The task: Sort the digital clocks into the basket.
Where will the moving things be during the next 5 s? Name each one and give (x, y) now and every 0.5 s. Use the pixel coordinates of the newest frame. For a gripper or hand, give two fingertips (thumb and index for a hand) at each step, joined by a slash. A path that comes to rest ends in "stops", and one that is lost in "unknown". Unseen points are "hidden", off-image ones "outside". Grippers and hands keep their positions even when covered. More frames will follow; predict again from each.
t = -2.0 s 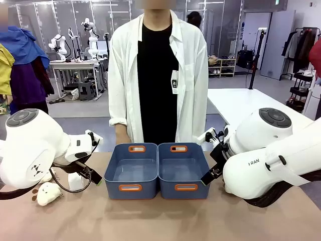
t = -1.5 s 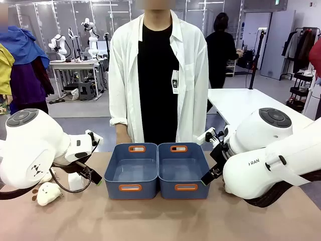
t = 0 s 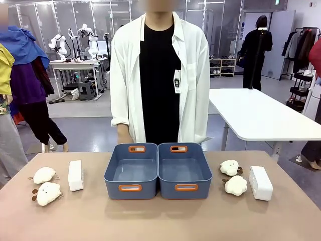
white plush toy: (230, 168) (230, 168) (230, 168) (226, 160) (220, 151) (199, 147) (182, 153) (181, 168) (182, 174) stops
hand on the left: (133, 149)/(130, 156) (136, 149)/(132, 157) (137, 148)/(134, 156) (139, 147)/(135, 155) (140, 147)/(136, 155) (136, 146)/(132, 154) (132, 145)/(128, 153) (133, 145)/(130, 153) (138, 145)/(134, 153) (148, 147)/(144, 155) (149, 146)/(145, 155)
hand on the right: outside (210, 140)/(212, 147) (220, 153)/(230, 160) (219, 152)/(230, 161) (215, 148)/(223, 159) (193, 143)/(200, 154) (175, 147)/(180, 158) (172, 160)/(177, 170) (168, 152)/(171, 161) (188, 141)/(189, 148) (201, 149)/(204, 155)
robot's left gripper: outside outside outside outside outside outside outside outside outside (65, 133)/(50, 147) (83, 153)/(63, 161)

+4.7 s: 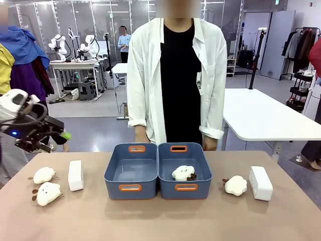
white digital clock: (76, 175) (76, 175) (77, 175) (79, 175) (78, 176) (78, 176) (78, 176) (78, 176) (78, 176) (75, 173) (70, 170)
white plush toy: (44, 175) (44, 175) (44, 175) (44, 175) (44, 175) (44, 175) (71, 162) (99, 149) (133, 122) (157, 126) (174, 153)
hand on the left: (151, 147)/(147, 156) (148, 146)/(143, 155) (125, 147)/(123, 153) (103, 147)/(102, 151) (91, 142)/(98, 145) (50, 170)/(33, 173) (78, 157)/(63, 161) (105, 143)/(94, 149) (135, 113)/(133, 129) (158, 116)/(161, 135) (177, 144)/(180, 158)
hand on the right: (204, 150)/(207, 156) (200, 148)/(203, 155) (186, 148)/(188, 155) (174, 149)/(175, 155) (172, 147)/(174, 154) (173, 144)/(175, 152) (176, 145)/(178, 152) (178, 145)/(181, 153) (187, 145)/(189, 153) (194, 146)/(197, 153) (200, 148)/(203, 154)
robot's left gripper: (76, 140)/(57, 151) (83, 161)/(62, 167) (94, 170)/(73, 175) (92, 172)/(73, 176) (90, 174)/(77, 176) stops

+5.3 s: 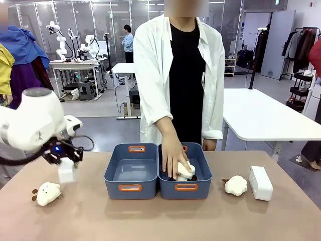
white digital clock: (68, 167) (58, 161) (80, 157) (121, 155) (127, 159) (127, 166) stops
white plush toy: (185, 169) (181, 166) stops
hand on the left: (188, 161)/(191, 172) (158, 145)/(156, 152) (148, 140)/(144, 147) (151, 144)/(147, 152) (146, 144)/(142, 152) (149, 148)/(145, 155) (142, 148)/(138, 156) (134, 149)/(131, 156) (127, 150)/(123, 157) (129, 149)/(125, 157) (131, 149)/(128, 157)
hand on the right: (203, 149)/(207, 154) (204, 151)/(207, 157) (205, 152)/(208, 158) (205, 151)/(208, 157) (204, 152)/(207, 158) (199, 153)/(201, 159) (194, 152)/(197, 159) (190, 152)/(192, 159) (185, 152)/(188, 159) stops
robot's left gripper: (82, 169)/(70, 170) (70, 156)/(57, 156) (90, 160)/(78, 160) (135, 154)/(122, 155) (140, 160)/(128, 161) (140, 166)/(126, 166) (143, 163)/(125, 164) (143, 158)/(123, 159) (143, 160)/(123, 161) (133, 139)/(111, 147) (51, 134)/(38, 156)

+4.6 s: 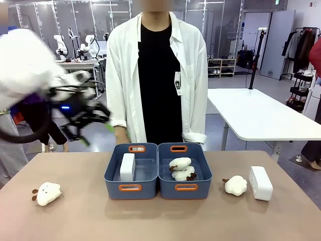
white plush toy: (184, 174) (184, 174) (184, 174) (184, 174) (184, 174) (184, 174) (184, 174) (184, 174) (184, 174) (186, 175) (190, 176)
white plush toy: (180, 164) (180, 164) (180, 164) (180, 164) (180, 164) (180, 164) (180, 164) (180, 164) (180, 164) (180, 167) (181, 172)
white plush toy: (235, 186) (235, 186) (235, 186) (235, 186) (235, 186) (235, 186) (229, 182) (218, 146) (187, 145) (173, 152) (174, 156)
hand on the left: (130, 149)/(126, 157) (132, 149)/(128, 157) (134, 148)/(130, 156) (134, 148)/(130, 156) (134, 147)/(130, 155) (134, 145)/(130, 153) (133, 144)/(129, 153) (132, 145)/(128, 154) (128, 145)/(125, 154) (131, 145)/(128, 154) (138, 145)/(135, 154)
hand on the right: (186, 152)/(188, 159) (187, 152)/(189, 159) (188, 152)/(190, 159) (189, 147)/(191, 154) (203, 156)/(210, 164) (219, 169)/(234, 179) (219, 181)/(229, 190) (210, 144)/(221, 156) (180, 140)/(185, 153) (173, 144)/(176, 155) (184, 145)/(188, 153)
robot's left gripper: (122, 135)/(100, 146) (31, 133)/(22, 157) outside stops
robot's right gripper: outside outside outside outside outside outside outside outside outside outside (311, 177)/(286, 171)

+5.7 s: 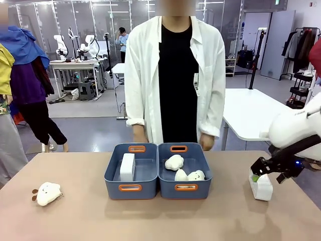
white digital clock: (261, 183) (260, 183) (260, 183) (260, 183) (262, 178) (273, 160) (274, 159) (210, 145) (206, 136) (258, 140) (320, 147)
white plush toy: (48, 194) (48, 194) (48, 194) (48, 194) (48, 194) (48, 194) (51, 194) (65, 164) (132, 129) (166, 143) (190, 169)
hand on the left: (148, 146)/(144, 153) (150, 145)/(146, 153) (152, 145)/(148, 152) (152, 144)/(147, 152) (134, 146)/(127, 154) (75, 167)/(58, 174) (65, 192)/(45, 199) (75, 157)/(57, 167) (135, 118)/(130, 133) (172, 136)/(168, 148) (199, 169)/(192, 175)
hand on the right: (201, 146)/(204, 151) (203, 147)/(206, 152) (205, 149)/(209, 153) (206, 150)/(209, 155) (197, 151)/(200, 157) (182, 145)/(185, 152) (178, 141)/(180, 148) (180, 144)/(182, 151) (187, 146)/(190, 153) (192, 146)/(195, 152) (196, 146)/(199, 152)
robot's right gripper: (285, 184)/(261, 182) (279, 184)/(255, 180) (276, 187)/(253, 184) (269, 190)/(258, 189) (271, 186)/(259, 184) (286, 165)/(273, 164) (286, 166)/(274, 165) (224, 147)/(214, 147) (205, 143)/(195, 144) (312, 158)/(302, 150) outside

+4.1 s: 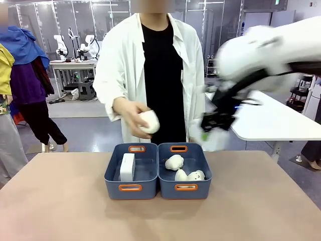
white digital clock: (208, 135) (271, 141) (317, 145) (296, 140) (249, 134) (185, 133) (151, 144) (144, 153) (145, 164) (145, 170) (144, 171)
white plush toy: (148, 122) (171, 148) (189, 169) stops
hand on the left: (150, 110)/(148, 127) (177, 143)/(172, 154) (192, 164)/(186, 170) (157, 140)/(154, 146) (143, 137)/(141, 143) (144, 144)/(140, 152) (144, 146)/(140, 154) (136, 148)/(133, 156) (130, 149)/(127, 157) stops
hand on the right: (189, 146)/(192, 153) (193, 146)/(196, 152) (197, 146)/(200, 152) (203, 149)/(206, 154) (203, 150)/(207, 156) (202, 150)/(205, 156) (199, 149)/(203, 155) (191, 151)/(193, 157) outside outside outside
robot's right gripper: (223, 141)/(213, 141) outside outside (302, 151)/(294, 145) (271, 142)/(263, 139) (190, 137)/(181, 138) (165, 147)/(153, 149) (152, 158)/(140, 158) (156, 163)/(141, 163) (159, 163)/(139, 163) (159, 162)/(138, 162)

